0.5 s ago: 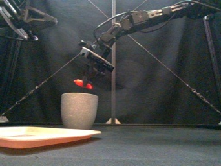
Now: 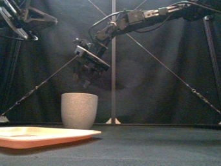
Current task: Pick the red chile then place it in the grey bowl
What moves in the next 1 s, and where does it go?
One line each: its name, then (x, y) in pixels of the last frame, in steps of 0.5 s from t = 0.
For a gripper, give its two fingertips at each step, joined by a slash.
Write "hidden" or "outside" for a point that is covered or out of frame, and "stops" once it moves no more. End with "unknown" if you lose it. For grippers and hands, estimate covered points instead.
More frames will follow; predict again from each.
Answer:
right gripper: (75, 79)/(85, 87) (81, 42)/(86, 51) (116, 23)/(116, 33)

